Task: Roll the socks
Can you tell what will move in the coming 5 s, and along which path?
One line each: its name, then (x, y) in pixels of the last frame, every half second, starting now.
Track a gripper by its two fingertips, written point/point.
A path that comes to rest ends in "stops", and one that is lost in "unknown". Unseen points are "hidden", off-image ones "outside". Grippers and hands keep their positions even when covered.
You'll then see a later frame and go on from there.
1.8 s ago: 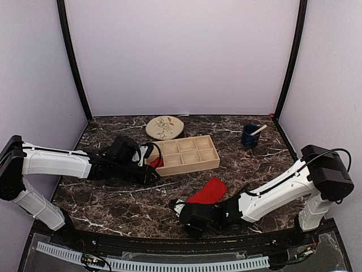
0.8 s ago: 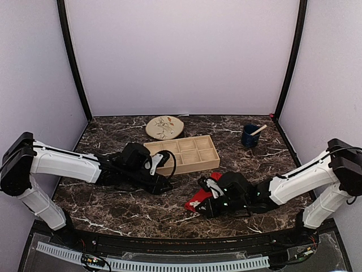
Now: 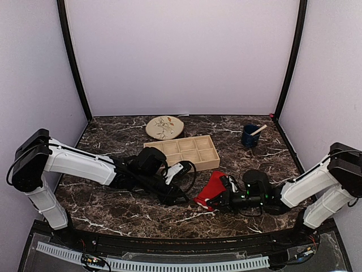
robot's left gripper: (183, 195)/(188, 201) (188, 194)/(195, 201) (192, 194)/(198, 202) (194, 197)/(199, 204) (197, 202)/(199, 204) (200, 206)/(200, 206) (200, 206)/(201, 207) (201, 206)/(202, 206) (203, 206)/(203, 206) (200, 205)/(200, 206) (199, 206)/(199, 207)
robot's right gripper: (207, 203)/(207, 203) (207, 202)/(207, 203) (207, 205)/(207, 205) (206, 206)/(206, 206) (206, 207)/(206, 207) (207, 209)/(208, 210) (209, 203)/(213, 205) (211, 204)/(217, 203) (210, 211)/(218, 206) (204, 216)/(213, 208) (204, 218)/(211, 208)

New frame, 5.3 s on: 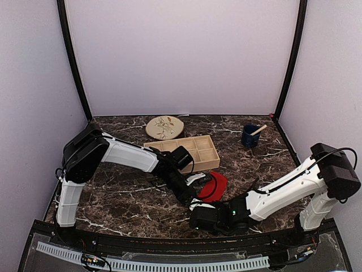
red sock: (211, 190) (211, 191) (211, 191) (212, 191) (212, 191) (210, 193) (211, 196) (213, 199) stops
robot's left gripper: (198, 208)/(198, 208) (198, 208)/(198, 208) (198, 208)/(198, 208) (198, 207)/(200, 208) (194, 199)/(196, 200) (190, 192)/(193, 194) (192, 200)/(195, 206) (193, 207)/(194, 216) (197, 208)/(198, 219) (198, 207)/(198, 218) (200, 210)/(199, 219)
robot's right gripper: (203, 218)/(210, 208) (204, 217)/(208, 209) (204, 217)/(205, 213) (204, 215)/(204, 214) (203, 215)/(204, 214) (204, 215)/(205, 215) (206, 216)/(207, 216) (206, 220)/(206, 220) stops

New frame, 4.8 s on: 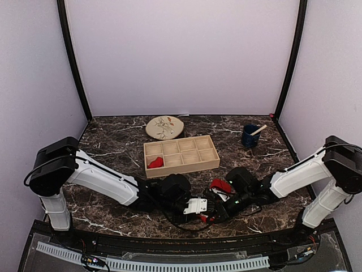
robot's left gripper: (200, 208)/(199, 218) (199, 213)/(198, 221) (200, 217)/(200, 219) (200, 217)/(200, 219) (201, 217)/(201, 219) (200, 217)/(200, 218) (199, 218)/(199, 219) stops
robot's right gripper: (207, 221)/(208, 221) (208, 222)/(208, 222) (208, 222)/(208, 222) (208, 217)/(212, 216) (216, 212)/(222, 211) (220, 209)/(226, 206) (219, 216)/(225, 210) (210, 223)/(216, 215) (207, 223)/(212, 215) (207, 223)/(210, 219) (208, 223)/(208, 222)

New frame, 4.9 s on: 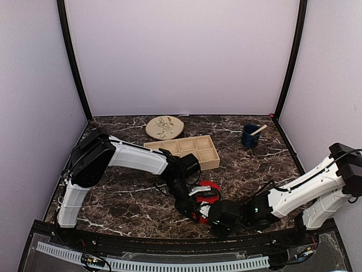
robot's left gripper: (197, 219)/(197, 221) (195, 216)/(195, 220) (193, 214)/(194, 218) (189, 210)/(190, 215) (181, 203)/(184, 207) (174, 198)/(177, 203) (182, 201)/(185, 209) (187, 204)/(187, 216) (191, 207)/(190, 219) (191, 209)/(190, 221) (194, 210)/(192, 219)
robot's right gripper: (208, 223)/(208, 222) (207, 222)/(208, 222) (207, 222)/(207, 221) (207, 221)/(207, 220) (207, 220)/(207, 220) (208, 216)/(208, 215) (208, 219)/(209, 219) (205, 218)/(206, 218) stops

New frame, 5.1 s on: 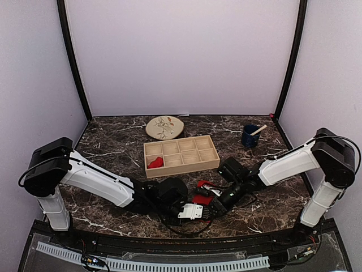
red sock: (203, 201) (203, 200) (204, 201) (201, 200) (198, 200) (196, 201) stops
robot's left gripper: (193, 212)/(193, 218) (195, 215)/(194, 217) (194, 216)/(194, 218) (193, 214)/(192, 216) (190, 215)/(190, 216) (189, 216)/(189, 217) (188, 217)/(188, 218) (188, 217)/(188, 218) (187, 218)/(187, 218) (187, 217)/(187, 218) (185, 211)/(186, 215)
robot's right gripper: (204, 219)/(204, 219) (205, 219)/(206, 218) (210, 215)/(213, 213) (216, 206)/(221, 204) (216, 203)/(222, 198) (208, 215)/(213, 207) (200, 220)/(205, 209) (198, 222)/(202, 211) (197, 222)/(200, 214) (197, 220)/(198, 220) (197, 219)/(197, 218)

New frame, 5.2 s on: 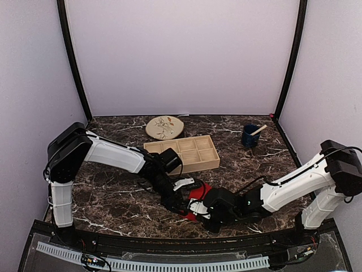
robot's left gripper: (184, 209)/(185, 214) (180, 202)/(182, 208) (176, 197)/(179, 203) (176, 188)/(178, 197) (182, 202)/(183, 212) (184, 206)/(183, 217) (185, 209)/(184, 220) (188, 209)/(187, 217) (190, 214)/(189, 215) stops
robot's right gripper: (197, 218)/(197, 218) (198, 215)/(198, 215) (201, 214)/(201, 214) (200, 216)/(200, 215) (199, 216)/(199, 216) (200, 218)/(200, 218) (200, 218)/(200, 218) (199, 219)/(199, 219) (200, 219)/(200, 219) (205, 214)/(207, 213) (213, 208)/(217, 207)

